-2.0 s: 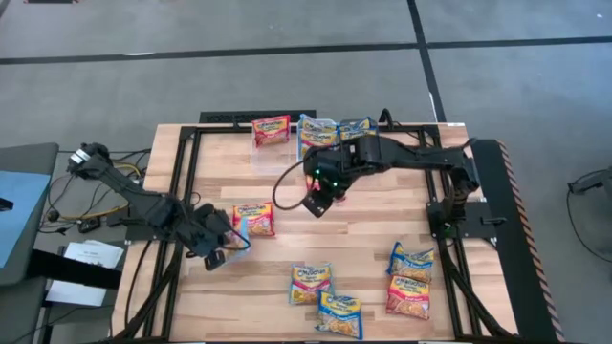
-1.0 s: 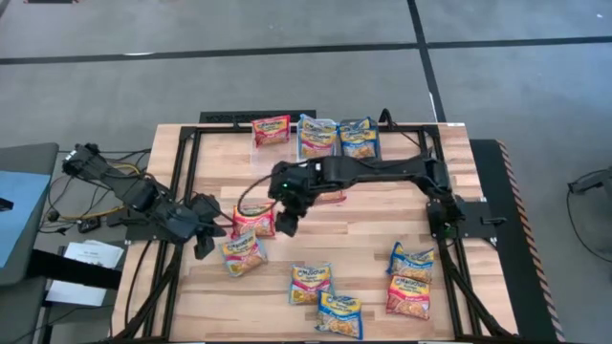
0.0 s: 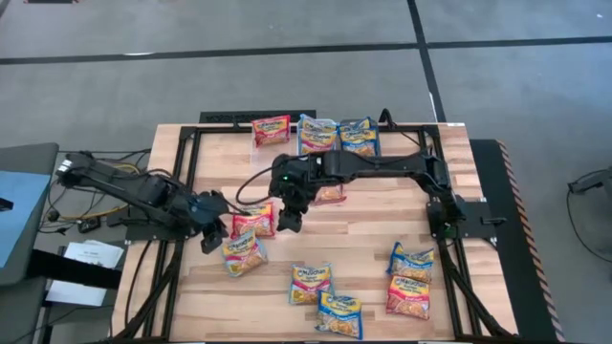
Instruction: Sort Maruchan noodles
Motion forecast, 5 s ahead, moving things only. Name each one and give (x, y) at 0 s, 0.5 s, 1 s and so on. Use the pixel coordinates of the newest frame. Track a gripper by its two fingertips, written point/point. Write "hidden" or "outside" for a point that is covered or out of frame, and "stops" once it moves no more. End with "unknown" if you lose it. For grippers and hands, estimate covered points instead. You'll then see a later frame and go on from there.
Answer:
light blue and pink ramen packet: (243, 254) (243, 254) (243, 254) (244, 258) (251, 268) (256, 269) stops
robot's left gripper: (227, 228)/(229, 235) (230, 237)/(232, 242) (234, 237)/(237, 242) (238, 242)/(241, 247) (247, 252)/(247, 252) (258, 251)/(258, 251) (258, 251)/(258, 251) (257, 253)/(257, 253) (257, 253)/(257, 253) (239, 261)/(239, 261) (232, 271)/(232, 271)
robot's right gripper: (277, 230)/(280, 223) (278, 229)/(280, 221) (280, 228)/(281, 220) (280, 228)/(281, 220) (281, 228)/(282, 220) (309, 221)/(310, 213) (302, 237)/(303, 231) (289, 254)/(290, 248) (277, 256)/(278, 248) (269, 252)/(272, 241) (264, 250)/(269, 241)

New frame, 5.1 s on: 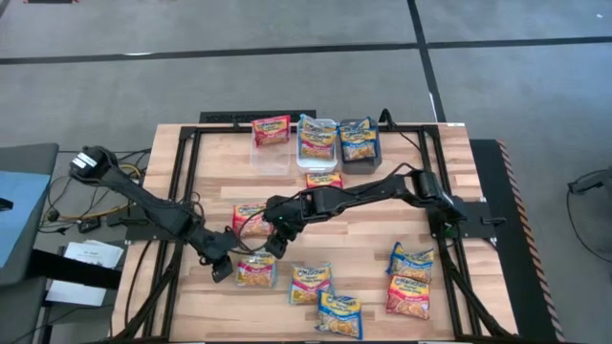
light blue and pink ramen packet: (256, 271) (258, 271) (264, 269) (268, 269) (269, 269) (268, 272) (269, 271) (275, 256) (278, 227) (291, 189) (304, 169)
robot's left gripper: (233, 271)/(233, 271) (240, 275)/(240, 275) (247, 266)/(247, 266) (250, 265)/(250, 265) (249, 264)/(249, 264) (248, 263)/(248, 263) (247, 264)/(247, 264) (247, 264)/(247, 264) (250, 243)/(250, 243) (253, 221)/(253, 221) (255, 210)/(255, 210)
robot's right gripper: (266, 250)/(271, 242) (272, 255)/(279, 247) (271, 252)/(274, 241) (276, 256)/(281, 247) (279, 259)/(286, 250) (278, 261)/(284, 254) (280, 263)/(280, 263) (281, 246)/(281, 246) (287, 221)/(287, 221) (298, 175)/(298, 175) (319, 134)/(319, 134)

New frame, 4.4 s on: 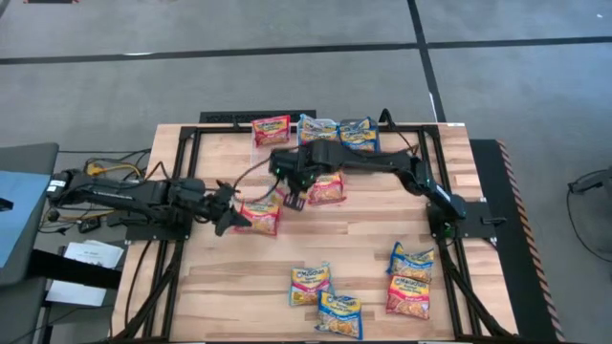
light blue and pink ramen packet: (289, 193) (302, 173) (315, 152) stops
robot's left gripper: (252, 224)/(252, 224) (254, 212)/(254, 212) (255, 200)/(255, 200) (255, 196)/(255, 196) (255, 192)/(255, 192) (253, 185)/(254, 186) (251, 162)/(253, 164) (251, 160)/(252, 163) (253, 168)/(254, 171) (254, 170)/(254, 173) (254, 173)/(255, 176)
robot's right gripper: (295, 186)/(295, 186) (316, 139)/(316, 139) (322, 134)/(322, 134) (319, 142)/(319, 142) (320, 150)/(321, 147) (322, 152)/(324, 141) (332, 147)/(336, 135) (336, 143)/(341, 131) (371, 165)/(379, 155) (398, 207)/(406, 198) (413, 240)/(422, 228)

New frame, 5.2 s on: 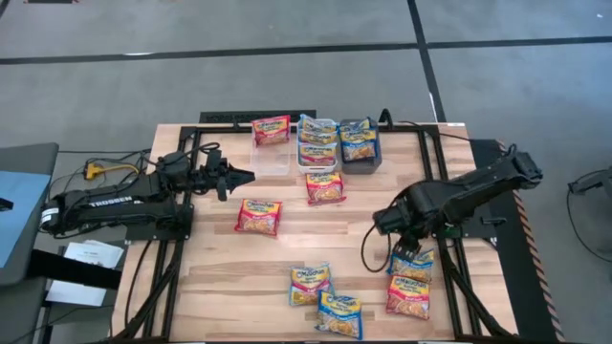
dark blue ramen packet: (411, 263) (411, 263) (412, 264) (413, 263) (408, 240) (388, 202) (369, 161) (360, 149) (360, 153) stops
robot's right gripper: (413, 250)/(420, 237) (409, 262)/(415, 249) (413, 262)/(418, 250) (414, 257)/(414, 256) (415, 238)/(415, 238) (391, 201)/(391, 201) (382, 148)/(382, 148) (368, 127)/(368, 127) (366, 140)/(366, 139) (363, 147)/(363, 147) (363, 153)/(363, 152)

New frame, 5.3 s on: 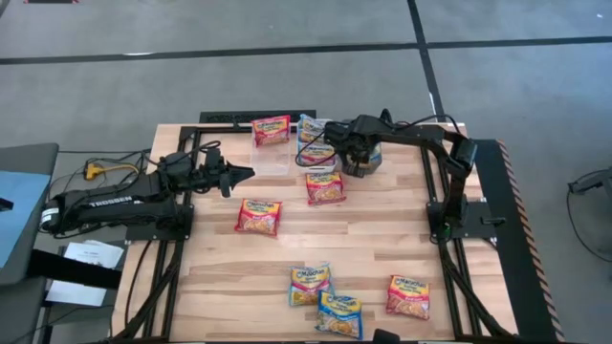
robot's left gripper: (253, 169)/(254, 172) (254, 173)/(255, 175) (249, 166)/(249, 169) (223, 165)/(224, 171) (215, 171)/(216, 179) (225, 170)/(227, 179) (232, 208)/(231, 215) (243, 211)/(241, 220) (249, 219)/(247, 228) (261, 211)/(260, 221) (261, 210)/(260, 220)
robot's right gripper: (365, 155)/(366, 150) (365, 149)/(368, 141) (362, 142)/(366, 133) (345, 154)/(351, 146) (331, 181)/(338, 172) (334, 198)/(342, 191) (337, 202)/(345, 195) stops

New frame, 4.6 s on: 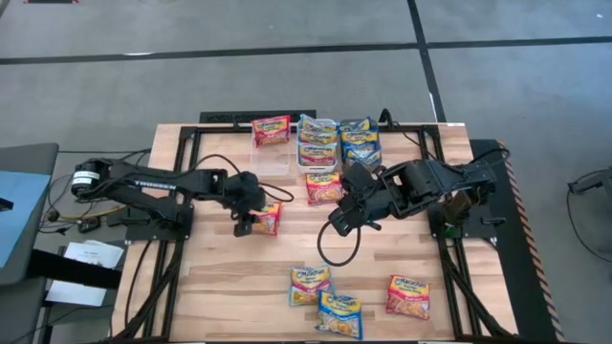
red ramen packet: (258, 217) (259, 217) (261, 216) (263, 212) (266, 211) (270, 202) (268, 169) (268, 145) (272, 136) stops
robot's left gripper: (262, 211)/(262, 221) (260, 211)/(260, 220) (260, 211)/(260, 221) (261, 213)/(261, 217) (267, 215)/(267, 215) (270, 203)/(270, 203) (267, 173)/(267, 173) (267, 144)/(267, 144) (276, 139)/(276, 139) stops
robot's right gripper: (337, 203)/(345, 195) (337, 201)/(345, 193) (336, 197)/(344, 189) (335, 196)/(343, 188) (335, 196)/(343, 188) (335, 191)/(343, 183) (335, 178)/(343, 170) (336, 159)/(344, 151) (340, 145)/(347, 137) (340, 143)/(347, 134) (339, 140)/(346, 131)

